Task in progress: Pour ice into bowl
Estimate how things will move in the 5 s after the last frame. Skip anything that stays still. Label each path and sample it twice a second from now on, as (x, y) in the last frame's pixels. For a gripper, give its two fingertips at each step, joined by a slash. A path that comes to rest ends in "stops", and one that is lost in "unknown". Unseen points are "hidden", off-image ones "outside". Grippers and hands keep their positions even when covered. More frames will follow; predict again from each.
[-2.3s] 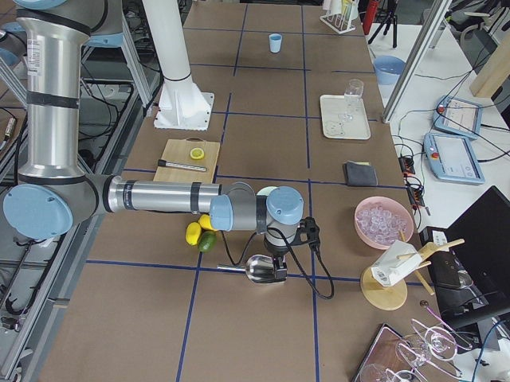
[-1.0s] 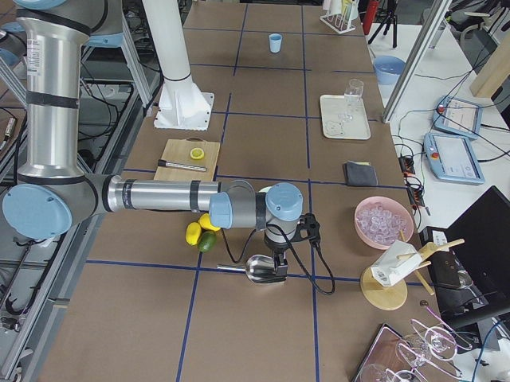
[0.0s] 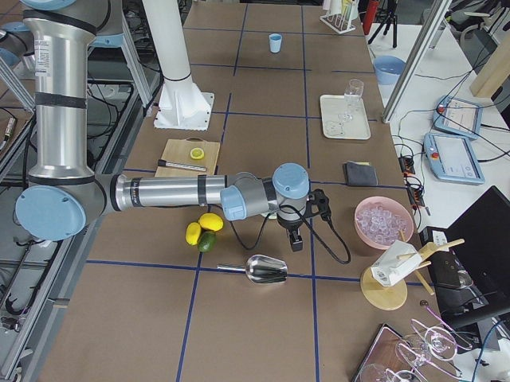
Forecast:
light green bowl: (273, 203) (273, 203) (273, 203) (271, 201) (269, 198) (272, 171) (277, 142) (280, 116) (278, 108) (277, 99) (276, 95)
robot's right gripper: (287, 221)/(294, 246) (282, 200)/(289, 222) (274, 202)/(276, 219) (266, 213)/(266, 224) (268, 212)/(268, 213) (277, 182)/(277, 183) (282, 151)/(282, 152) (279, 121)/(280, 122) (280, 103)/(280, 104) (276, 102)/(276, 102) (275, 103)/(275, 104)

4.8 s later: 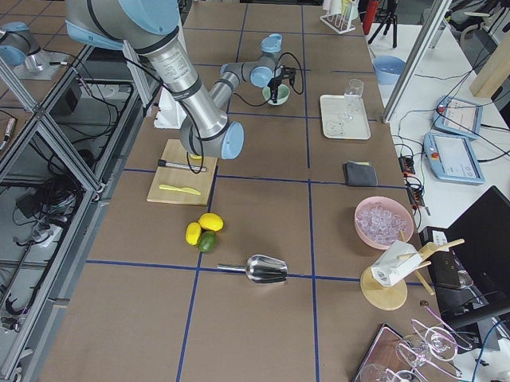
robot's left gripper: outside/(280, 2) outside/(280, 2) outside/(279, 2) outside/(280, 2) outside outside outside outside/(298, 3) (299, 9)/(295, 16) (293, 17)/(290, 25) (287, 24)/(285, 32)
robot's right gripper: (275, 102)/(275, 103) (276, 103)/(275, 107) (288, 96)/(288, 109) (309, 106)/(311, 121) (321, 135)/(326, 151) (315, 176)/(323, 197) (310, 193)/(319, 214) (307, 198)/(316, 220) (305, 201)/(313, 223) (302, 204)/(310, 226) (302, 205)/(309, 228)

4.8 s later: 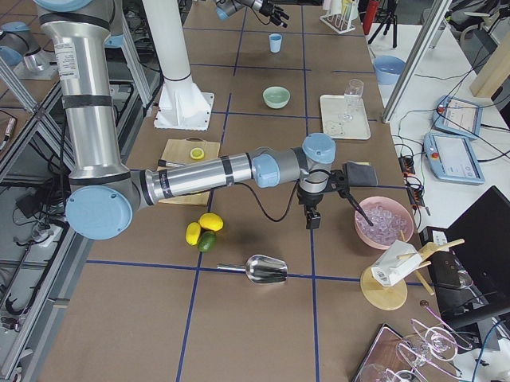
robot's left gripper: (290, 21)/(288, 29) (284, 28)/(282, 35) (281, 30)/(280, 38) (279, 33)/(278, 41) (277, 35)/(276, 43) (277, 39)/(275, 47) (277, 43)/(276, 52) (277, 45)/(276, 53) (278, 47)/(277, 53) stops

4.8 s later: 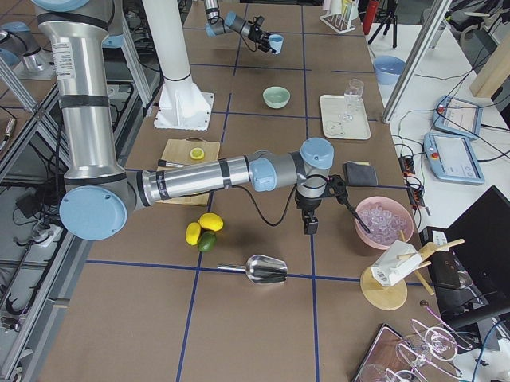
light blue cup: (276, 44) (279, 52) (282, 60) (283, 66) (284, 70) (285, 74) (286, 73) (287, 72) (286, 70) stops
robot's left gripper: (280, 48)/(276, 54) (284, 53)/(279, 61) (289, 64)/(283, 73) (292, 65)/(287, 76) (294, 69)/(288, 80) (294, 71)/(289, 81) (297, 68)/(292, 77) (296, 66)/(292, 73) (293, 65)/(290, 71) stops
robot's right gripper: (300, 209)/(307, 232) (294, 222)/(298, 246) (285, 236)/(289, 262) (280, 242)/(283, 269) (277, 245)/(280, 273) (276, 248)/(277, 276) (274, 251)/(275, 280) (272, 254)/(272, 282) (270, 255)/(270, 284) stops

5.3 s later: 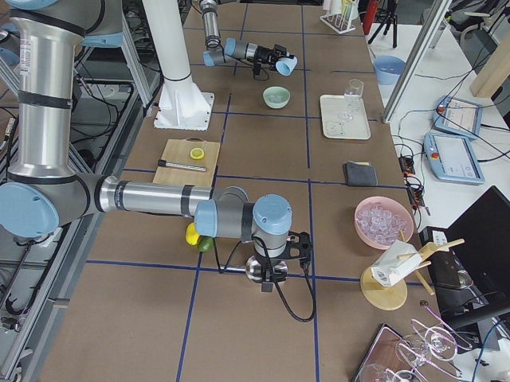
light blue cup: (286, 65) (293, 63) (293, 54) (289, 41) (287, 31) (289, 27) (286, 32) (283, 37) (280, 42) stops
robot's left gripper: (294, 60)/(291, 69) (302, 63)/(297, 73) (304, 51)/(296, 61) (293, 42)/(287, 50) (291, 34)/(288, 40) (292, 32)/(291, 37) (289, 37)/(288, 43) (285, 43)/(284, 49) (283, 46)/(281, 52) stops

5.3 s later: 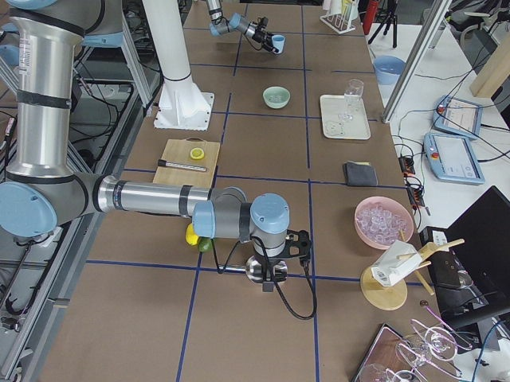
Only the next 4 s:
robot's left gripper: (281, 47)/(279, 54) (281, 45)/(279, 52) (282, 39)/(279, 47) (288, 31)/(284, 39) (300, 16)/(294, 26) outside/(302, 4) outside outside outside
robot's right gripper: (268, 256)/(268, 285) (268, 256)/(268, 285) (268, 256)/(268, 285) (269, 256)/(269, 285) (269, 255)/(269, 284) (274, 244)/(275, 272) (280, 205)/(283, 232) (286, 157)/(290, 180) (280, 118)/(284, 137)

